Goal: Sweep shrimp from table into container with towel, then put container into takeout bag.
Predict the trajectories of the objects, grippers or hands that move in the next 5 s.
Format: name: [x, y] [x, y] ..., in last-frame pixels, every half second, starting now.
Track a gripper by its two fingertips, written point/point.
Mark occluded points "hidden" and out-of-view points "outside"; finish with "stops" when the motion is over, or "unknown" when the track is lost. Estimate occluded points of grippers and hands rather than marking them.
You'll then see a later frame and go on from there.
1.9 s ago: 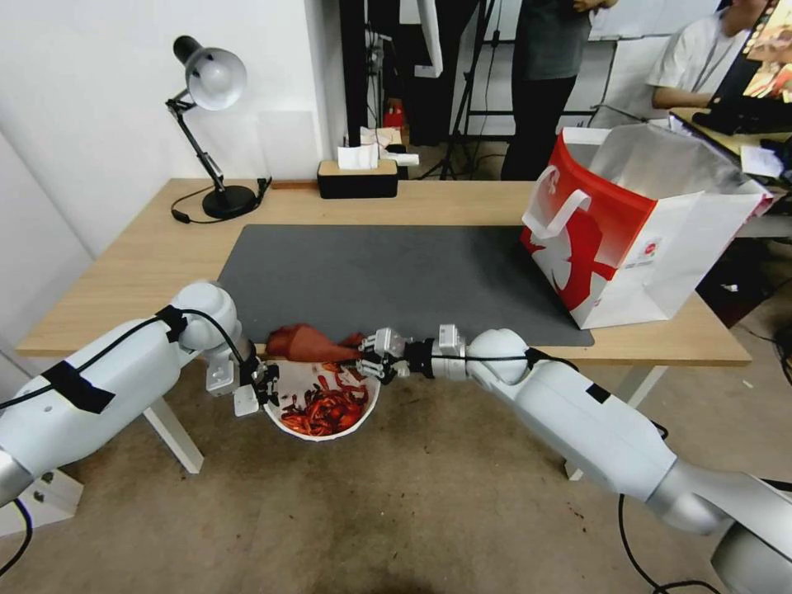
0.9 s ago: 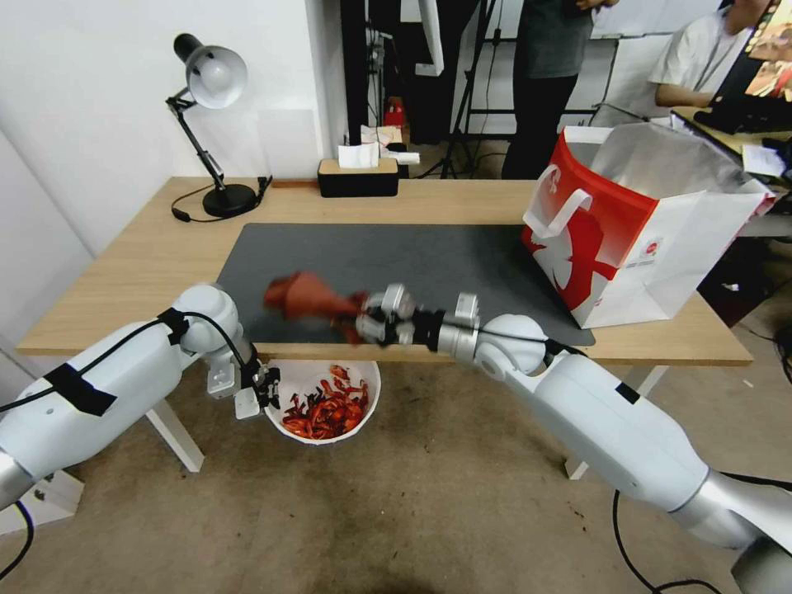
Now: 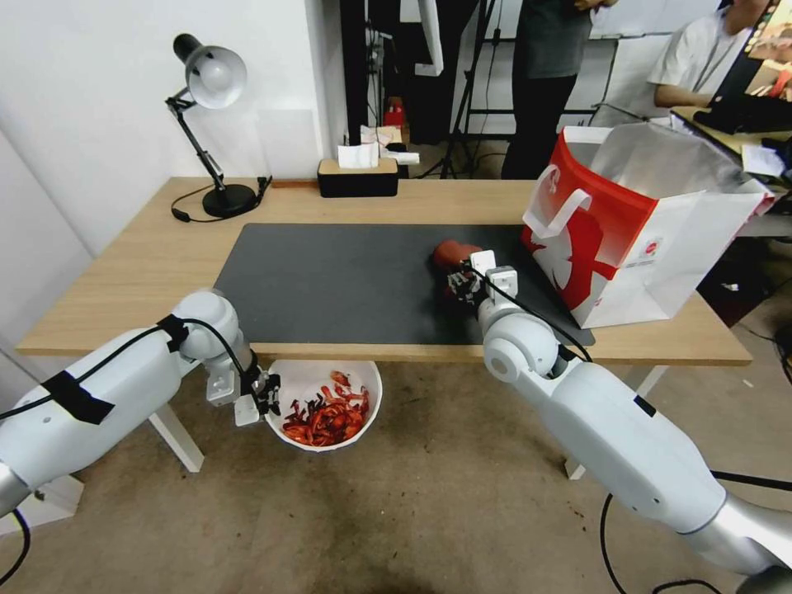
white round shrimp container: [323, 400] [319, 404] [311, 420] [296, 445] [289, 460] [286, 461] [282, 457] [302, 402] [303, 313] [331, 272] [406, 212]
robot's left gripper: [276, 411]/[276, 411] [276, 413]/[276, 413] [264, 433]/[264, 433] [242, 476]/[242, 477] [240, 479]/[240, 479] [239, 481]/[239, 482] [228, 474]/[227, 474] [254, 430]/[254, 430] [267, 356]/[266, 356] [297, 326]/[297, 326] [365, 262]/[365, 262]
robot's right gripper: [481, 261]/[453, 265] [484, 237]/[435, 242] [527, 278]/[472, 284] [539, 364]/[482, 369] [546, 404]/[489, 406] [548, 404]/[491, 406] [546, 402]/[489, 405] [545, 402]/[488, 405] [540, 399]/[482, 404] [546, 404]/[485, 407] [559, 407]/[496, 407]

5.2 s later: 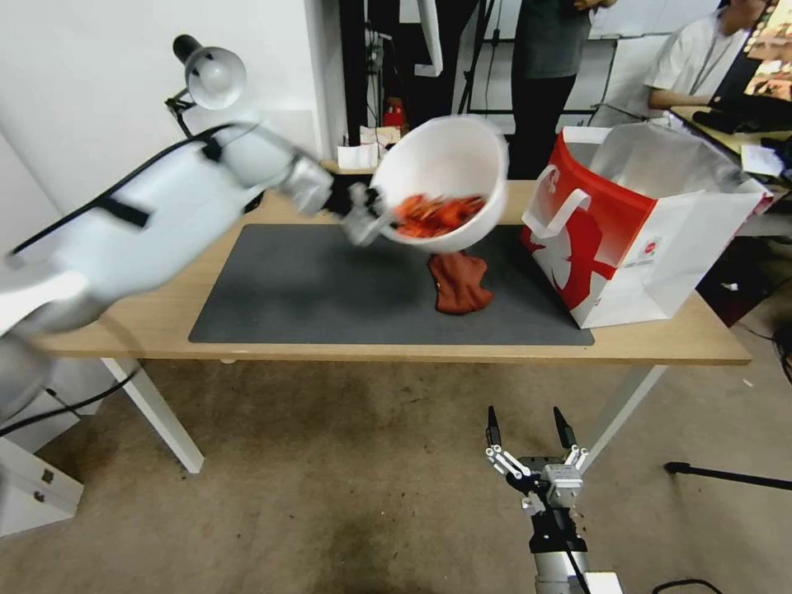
white round shrimp container: [441, 184] [541, 114] [630, 101] [643, 139] [635, 164] [630, 195] [625, 226] stops
robot's left gripper: [420, 228]/[420, 228] [512, 167]/[512, 167] [598, 169]/[598, 169] [599, 198]/[598, 200] [632, 154]/[610, 192] [578, 83]/[577, 149] [393, 134]/[438, 163] [316, 205]/[366, 226] [243, 305]/[300, 319] [214, 367]/[275, 376] [222, 377]/[283, 384]
robot's right gripper: [554, 411]/[492, 410] [546, 424]/[483, 424] [542, 419]/[479, 422] [540, 420]/[477, 424] [532, 419]/[472, 424] [529, 407]/[472, 412] [533, 400]/[477, 405] [538, 394]/[481, 400] [549, 397]/[487, 403] [547, 390]/[487, 396] [540, 374]/[480, 388]

